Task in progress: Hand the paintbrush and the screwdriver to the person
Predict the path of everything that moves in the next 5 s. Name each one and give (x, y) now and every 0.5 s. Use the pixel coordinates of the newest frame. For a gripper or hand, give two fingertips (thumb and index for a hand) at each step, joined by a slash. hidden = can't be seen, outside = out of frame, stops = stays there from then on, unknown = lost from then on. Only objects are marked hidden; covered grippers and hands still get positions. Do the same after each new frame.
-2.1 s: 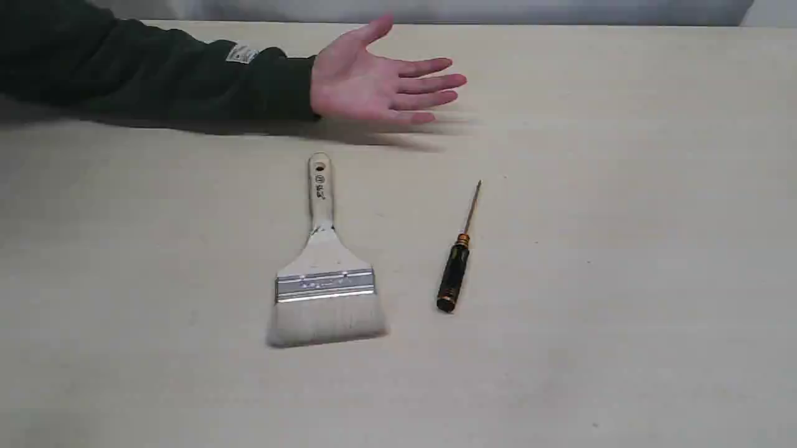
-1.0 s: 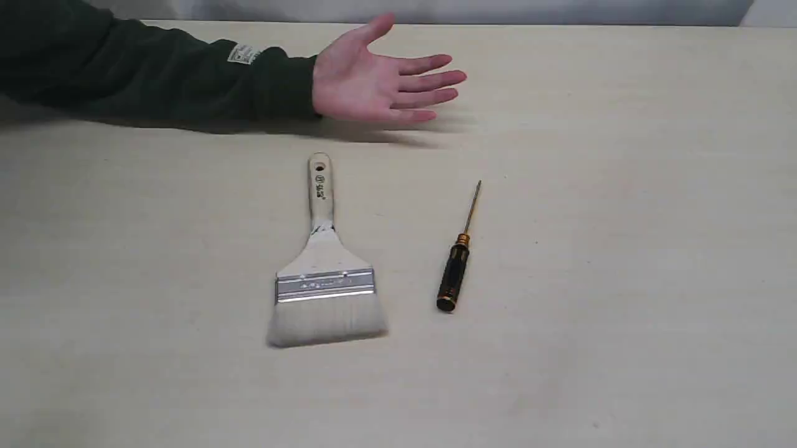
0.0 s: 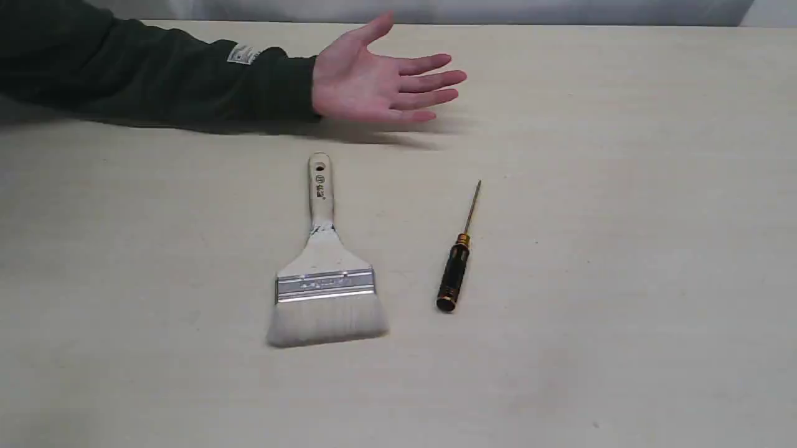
black and gold screwdriver: (460, 251) (460, 251) (460, 251) (460, 251) (460, 251) (461, 251) (471, 247) (480, 233) (434, 170) (405, 120) (402, 87)
robot's right gripper: outside outside (526, 83)/(531, 83) (425, 206)/(472, 200) (424, 243)/(479, 241) (431, 277)/(482, 276) (471, 275)/(510, 269) (486, 275)/(505, 270) (424, 241)/(443, 236) (392, 126)/(412, 120) (376, 73)/(395, 68)

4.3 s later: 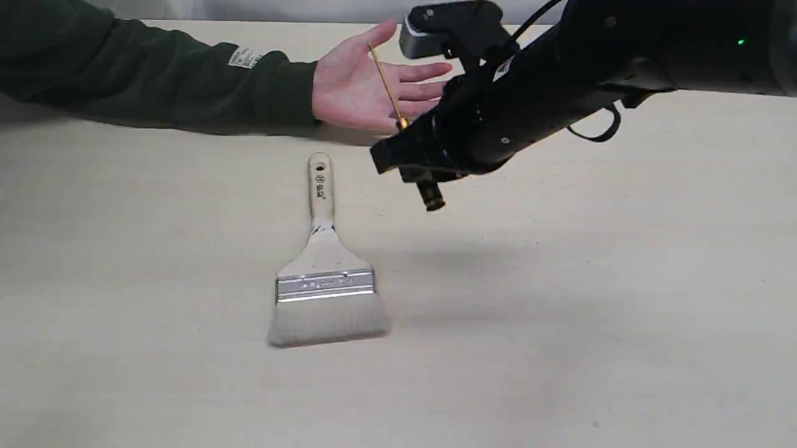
wide white paintbrush: (325, 259) (325, 259) (325, 259) (325, 259) (325, 259) (325, 259) (325, 259) (325, 259) (329, 259) (343, 259) (354, 244)
black and gold screwdriver: (406, 133) (403, 100) (401, 67) (406, 66) hidden hidden hidden hidden hidden hidden hidden
person's hand: (394, 22)/(451, 67) (394, 23)/(451, 67) (394, 23)/(451, 67) (386, 20)/(442, 54) (355, 0)/(405, 4) outside outside (364, 17)/(422, 40) (387, 44)/(450, 82) stops
robot's right gripper: (401, 177)/(421, 172) (373, 82)/(392, 77) (390, 63)/(408, 56) (399, 85)/(443, 72) (371, 40)/(424, 30) (301, 136)/(357, 119) (293, 203)/(351, 186) (283, 242)/(340, 225) (294, 244)/(351, 232) (313, 242)/(346, 233) (332, 236)/(363, 224)

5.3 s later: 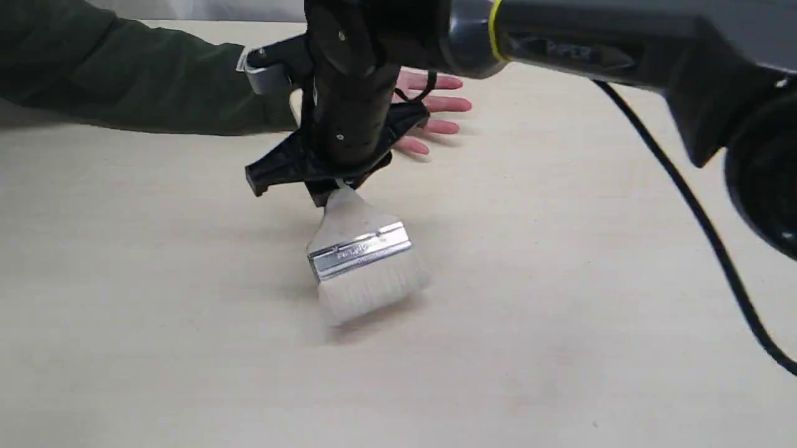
wide white paintbrush: (350, 221) (385, 149) (421, 77) (408, 78) (408, 72) (265, 144) (122, 216) (7, 268) stops
person's hand: (398, 40)/(462, 83) (397, 37)/(461, 78) (396, 35)/(461, 72) (396, 33)/(445, 61) (401, 27)/(420, 45) outside outside outside outside outside outside
robot's right gripper: (313, 195)/(346, 181) (351, 76)/(385, 63) (394, 46)/(425, 39) (380, 59)/(410, 53) (386, 47)/(438, 36) (435, 34)/(468, 27) (535, 116)/(541, 115) (644, 236)/(650, 235) (726, 235)/(731, 234) (769, 246)/(773, 243) (752, 264)/(757, 260)

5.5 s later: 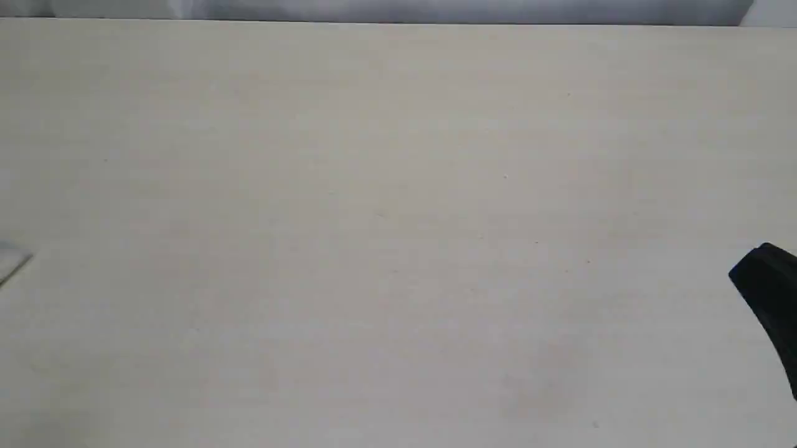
robot's right gripper: (748, 266)/(753, 264) (756, 273)/(761, 271) outside outside outside outside outside stops

